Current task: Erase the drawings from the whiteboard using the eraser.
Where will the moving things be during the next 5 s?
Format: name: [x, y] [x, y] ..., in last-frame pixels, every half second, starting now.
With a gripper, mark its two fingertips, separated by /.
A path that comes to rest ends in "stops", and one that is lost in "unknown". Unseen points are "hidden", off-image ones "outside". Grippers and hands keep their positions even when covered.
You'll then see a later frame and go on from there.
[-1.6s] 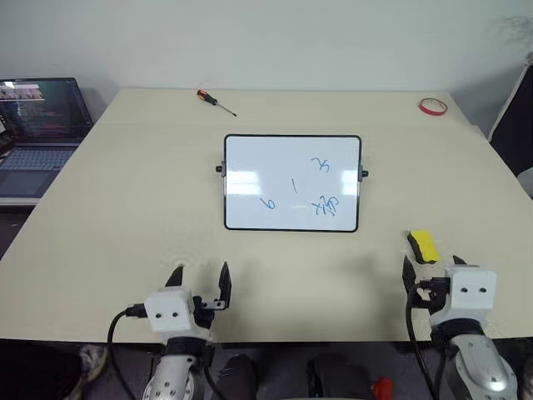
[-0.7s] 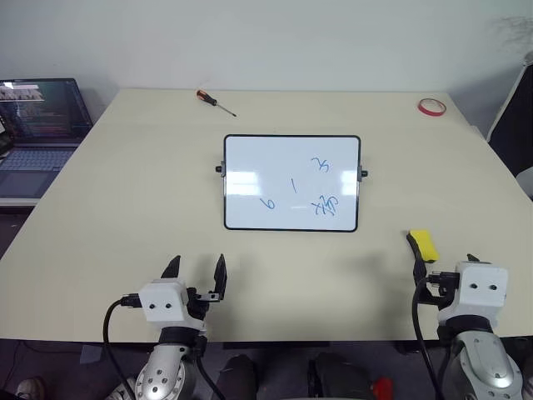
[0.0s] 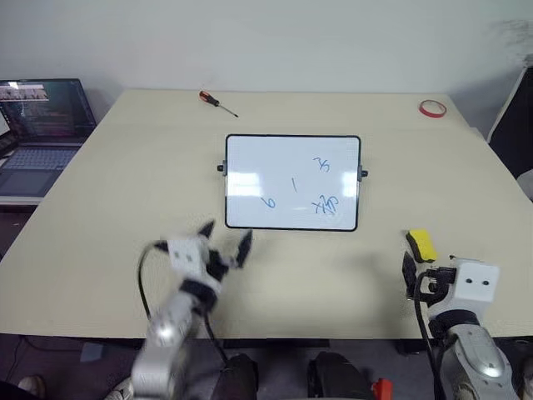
yellow and black eraser: [422, 247] [422, 247] [422, 247] [422, 247] [422, 247] [422, 247] [423, 246] [425, 246] [422, 238] [394, 202] [366, 166]
left gripper: [215, 220]/[252, 229] [275, 223]/[296, 250] [336, 227]/[341, 270] [333, 228]/[339, 271] [336, 227]/[341, 270] [335, 229]/[341, 271] [334, 228]/[340, 270] [335, 227]/[341, 269] [332, 222]/[341, 263] [307, 200]/[324, 233] [282, 177]/[307, 203]
right gripper: [406, 251]/[451, 255] [401, 242]/[446, 245] [396, 234]/[441, 236] [396, 237]/[441, 237] [396, 238]/[441, 238] [401, 235]/[444, 235] [402, 236]/[441, 235] [408, 234]/[437, 233] [407, 227]/[429, 225] [379, 192]/[401, 191] [351, 158]/[373, 157]

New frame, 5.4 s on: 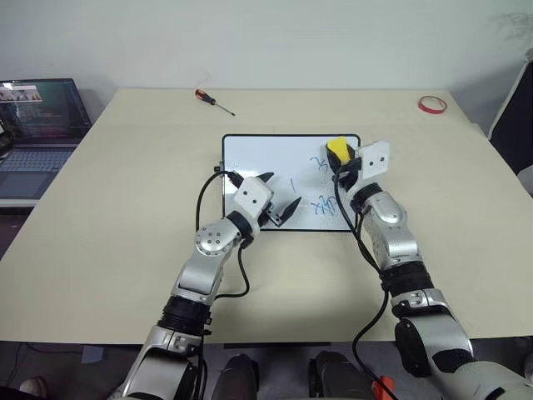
yellow and black eraser: [341, 152] [326, 157] [325, 167] [344, 150] [323, 177] [339, 168] [330, 172] [311, 152] [333, 162] [355, 170] [322, 160]
right gripper: [326, 147]/[347, 144] [311, 155]/[331, 149] [311, 165]/[331, 158] [331, 149]/[351, 143] [309, 177]/[328, 168] [326, 169]/[344, 161] [317, 172]/[335, 163] [297, 152]/[316, 143] [320, 163]/[338, 153] [341, 170]/[360, 160] [310, 161]/[327, 151]

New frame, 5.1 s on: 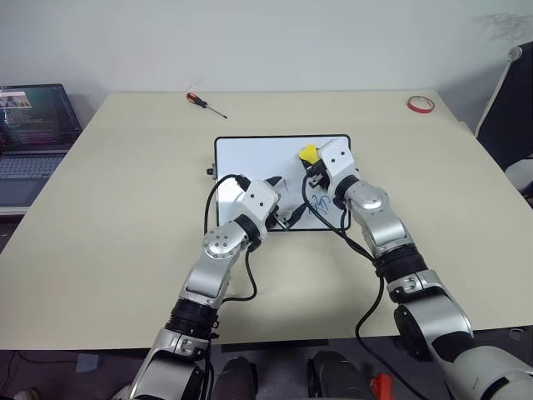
yellow and black eraser: [313, 157] [305, 160] [341, 169] [391, 218] [401, 242] [372, 231] [340, 229] [341, 202] [327, 218] [336, 192] [320, 217]
left gripper: [281, 177]/[309, 200] [274, 181]/[302, 205] [262, 197]/[290, 220] [258, 203]/[287, 227] [260, 204]/[288, 228] [260, 207]/[289, 231] [260, 209]/[288, 232] [259, 208]/[288, 232] [259, 206]/[288, 231] stops
right gripper: [301, 158]/[317, 148] [292, 161]/[309, 151] [324, 168]/[344, 159] [369, 211]/[393, 203] [378, 234]/[401, 227] [353, 226]/[372, 216] [325, 230]/[339, 217] [329, 204]/[342, 191] [315, 221]/[326, 206] [323, 195]/[336, 181] [308, 221]/[319, 206]

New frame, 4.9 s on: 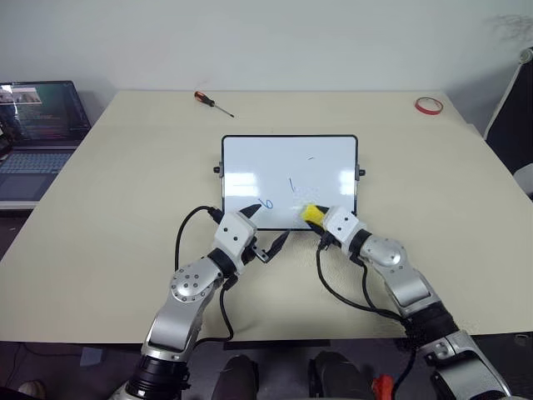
yellow and black eraser: [316, 217] [334, 216] [352, 215] [351, 206] [322, 171] [316, 154] [332, 185] [350, 209] [371, 242] [341, 217] [312, 191]
left gripper: [261, 204]/[291, 230] [262, 205]/[291, 230] [263, 205]/[292, 231] [264, 206]/[292, 231] [263, 205]/[292, 229] [263, 204]/[291, 229] [263, 205]/[292, 228] [253, 212]/[284, 233] [229, 223]/[263, 239] [224, 221]/[260, 236] [227, 216]/[263, 231]
right gripper: [305, 221]/[316, 206] [322, 220]/[334, 205] [340, 218]/[352, 203] [340, 210]/[351, 195] [311, 175]/[324, 161] [305, 158]/[318, 144] [318, 188]/[333, 176] [332, 206]/[351, 198] [351, 236]/[370, 227] [323, 214]/[340, 202] [297, 191]/[312, 178]

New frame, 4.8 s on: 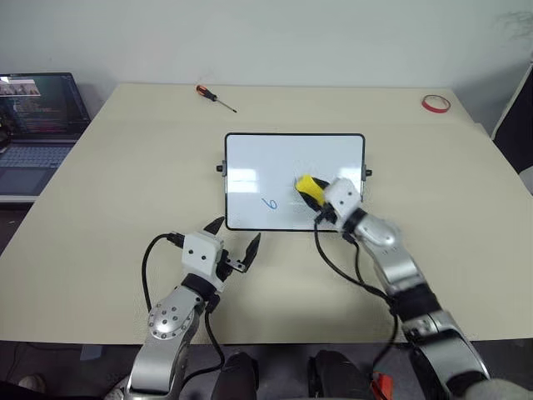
yellow and black eraser: [312, 191] [312, 192] [312, 193] [305, 182] [313, 193] [307, 191] [307, 189] [303, 183] stops
left gripper: [225, 217]/[261, 232] [231, 214]/[266, 231] [236, 212]/[271, 230] [239, 213]/[273, 230] [240, 212]/[274, 228] [240, 211]/[274, 228] [239, 213]/[274, 228] [242, 209]/[276, 225] stops
right gripper: [297, 190]/[312, 177] [297, 193]/[312, 179] [298, 195]/[311, 182] [292, 185]/[305, 171] [300, 196]/[313, 182] [294, 194]/[308, 181] [295, 192]/[307, 177] [289, 186]/[303, 173] [285, 186]/[303, 168] [287, 188]/[310, 163] [297, 188]/[323, 163]

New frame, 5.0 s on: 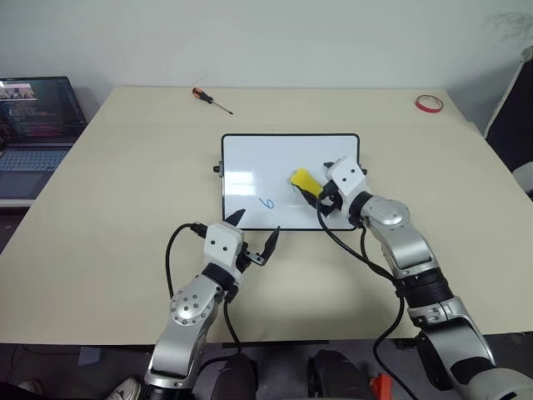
yellow and black eraser: [306, 183] [305, 182] [301, 173] [297, 164] [296, 175] [296, 187] [296, 199] [295, 196] [296, 195] [303, 185] [303, 189]
right gripper: [297, 188]/[323, 163] [297, 188]/[314, 173] [293, 178]/[309, 166] [288, 169]/[303, 159] [286, 179]/[301, 168] [287, 192]/[300, 179] [288, 205]/[299, 190] [288, 202]/[299, 188] [290, 201]/[300, 186] [295, 190]/[307, 177] [295, 194]/[307, 181]

